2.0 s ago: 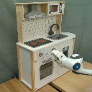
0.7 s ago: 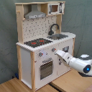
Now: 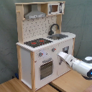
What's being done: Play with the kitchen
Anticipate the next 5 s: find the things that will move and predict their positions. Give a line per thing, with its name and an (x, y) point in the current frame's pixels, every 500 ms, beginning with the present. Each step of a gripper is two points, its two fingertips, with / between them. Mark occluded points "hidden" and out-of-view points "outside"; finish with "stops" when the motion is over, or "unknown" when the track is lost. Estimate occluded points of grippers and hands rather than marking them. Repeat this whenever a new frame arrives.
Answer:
gripper: (58, 54)/(62, 59) (57, 55)/(62, 59) (53, 52)/(57, 57) (49, 51)/(53, 56) (47, 52)/(51, 57) (43, 51)/(47, 56) (41, 53)/(44, 58) (39, 52)/(42, 58) (40, 55)/(40, 55) stops

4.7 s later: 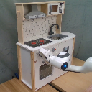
gripper: (40, 55)/(40, 55) (40, 55)/(40, 55) (40, 55)/(40, 55) (40, 55)/(40, 55) (40, 55)/(40, 55) (40, 55)/(40, 55) (40, 55)/(40, 55) (39, 56)/(42, 54) (38, 56)/(44, 53) (41, 55)/(47, 53) (44, 55)/(50, 54)

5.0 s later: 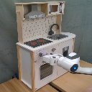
gripper: (44, 55)/(50, 54) (48, 56)/(54, 55) (52, 57)/(58, 56) (56, 56)/(62, 55) (58, 54)/(64, 53) (59, 52)/(64, 52) (60, 51)/(65, 52) (59, 50)/(64, 52) (58, 50)/(62, 52) (57, 49)/(61, 52) (57, 47)/(60, 51)

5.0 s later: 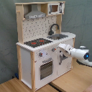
gripper: (57, 47)/(60, 51) (56, 47)/(59, 52) (53, 48)/(55, 52) (52, 49)/(54, 51) (53, 50)/(53, 50) stops

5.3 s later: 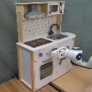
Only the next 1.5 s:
gripper: (51, 51)/(56, 49) (51, 50)/(56, 48) (52, 50)/(57, 48) (54, 51)/(59, 50)

